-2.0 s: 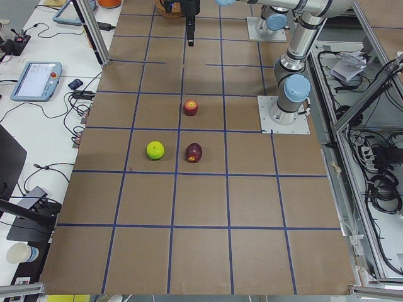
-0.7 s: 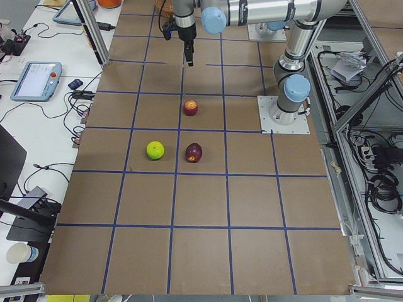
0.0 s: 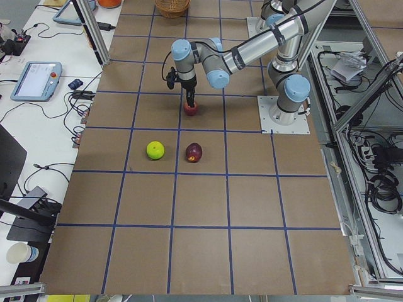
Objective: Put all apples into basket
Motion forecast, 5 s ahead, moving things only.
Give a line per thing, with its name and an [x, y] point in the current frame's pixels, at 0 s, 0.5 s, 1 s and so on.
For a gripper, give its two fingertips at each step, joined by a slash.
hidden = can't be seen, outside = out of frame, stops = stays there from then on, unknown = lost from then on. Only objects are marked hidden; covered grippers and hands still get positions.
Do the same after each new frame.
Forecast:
red-yellow apple: [191, 108] [191, 108] [191, 108] [190, 107] [188, 98] [188, 73] [188, 57] [186, 57] stops
robot's left gripper: [193, 107]/[193, 94] [192, 112]/[193, 99] [193, 112]/[193, 98] [192, 114]/[192, 101] [186, 107]/[185, 96] [188, 78]/[186, 67] [190, 61]/[188, 52] [188, 63]/[186, 54] [181, 61]/[179, 49] [172, 70]/[170, 58] [180, 121]/[180, 106]
robot's right gripper: outside outside outside outside outside outside outside outside outside [185, 6]/outside [182, 24]/[186, 16]

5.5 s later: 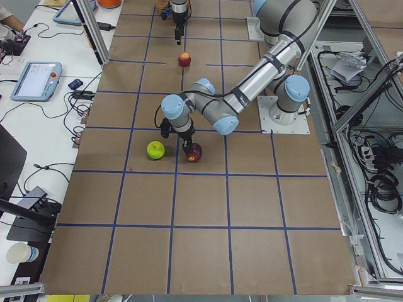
red-yellow apple: [184, 60] [184, 60] [184, 60] [184, 57] [181, 43] [178, 28] hidden hidden hidden hidden hidden
dark red apple: [194, 152] [195, 153] [195, 154] [194, 154] [194, 155] [193, 157] [193, 157] [188, 140] [181, 109] [173, 78] [171, 61]
robot's left gripper: [191, 150]/[193, 133] [197, 158]/[198, 141] [197, 160]/[198, 143] [196, 162]/[197, 145] [195, 162]/[197, 146] [194, 164]/[196, 147] [193, 165]/[195, 148] [192, 162]/[194, 146] [176, 129]/[180, 115] [169, 83]/[170, 71] [174, 61]/[173, 50]
robot's right gripper: [179, 46]/[182, 37] [181, 55]/[184, 47] [182, 62]/[185, 54] [182, 66]/[185, 58] [181, 63]/[184, 56] [176, 36]/[179, 30] [174, 3]/outside outside outside [171, 3]/outside [169, 4]/outside

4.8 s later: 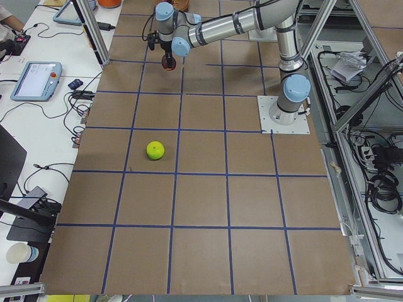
dark red apple: [169, 62] [174, 60] [179, 58] [179, 58] [178, 58] hidden hidden hidden [178, 58] [178, 58] [178, 54]
robot's left gripper: [170, 67]/[169, 56] [178, 59]/[177, 49] [182, 61]/[180, 51] [178, 59]/[176, 48] [166, 71]/[165, 58] [163, 108]/[165, 95] [161, 144]/[163, 129] [155, 155]/[158, 140] [154, 155]/[157, 139] [155, 155]/[158, 139] [156, 157]/[159, 141]
robot's right gripper: [169, 4]/outside [170, 1]/outside outside outside [173, 6]/outside [168, 31]/[171, 24] [170, 52]/[175, 45] [173, 57]/[177, 49] [175, 58]/[177, 50] [176, 61]/[177, 52] [179, 62]/[179, 54]

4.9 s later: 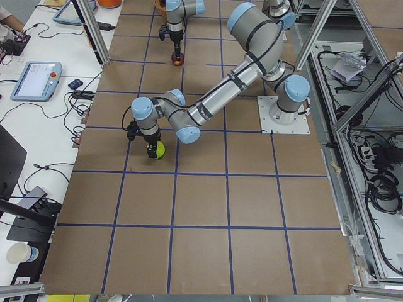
dark red apple: [178, 58] [176, 39] [174, 21] [172, 2] hidden hidden hidden hidden hidden hidden hidden
green apple: [156, 150] [156, 124] [157, 98] [157, 72] [166, 64] [175, 60] stops
robot's left gripper: [156, 157]/[158, 141] [156, 157]/[158, 142] [149, 126]/[153, 113] [156, 79]/[159, 67] [169, 59]/[170, 49] [176, 66]/[177, 56] [179, 66]/[179, 55] [177, 60]/[177, 49] [171, 54]/[172, 42] [177, 40]/[179, 28] [184, 45]/[184, 33]
robot's right gripper: [179, 62]/[179, 54] [178, 61]/[178, 53] [173, 41]/[174, 34] [172, 2]/outside outside outside outside outside outside [169, 13]/[174, 6] [170, 43]/[176, 36]

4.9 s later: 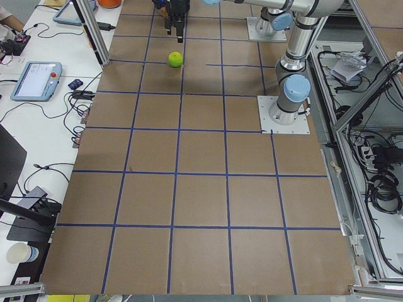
green apple: [176, 60] [176, 60] [176, 60] [175, 58] [171, 47] [169, 40] hidden hidden hidden hidden hidden
robot's right gripper: [169, 37]/[175, 30] [170, 55]/[176, 48] [172, 63]/[177, 55] [173, 65]/[178, 57] [171, 63]/[176, 56] [165, 35]/[170, 28] [165, 5]/outside outside outside [169, 0]/outside outside

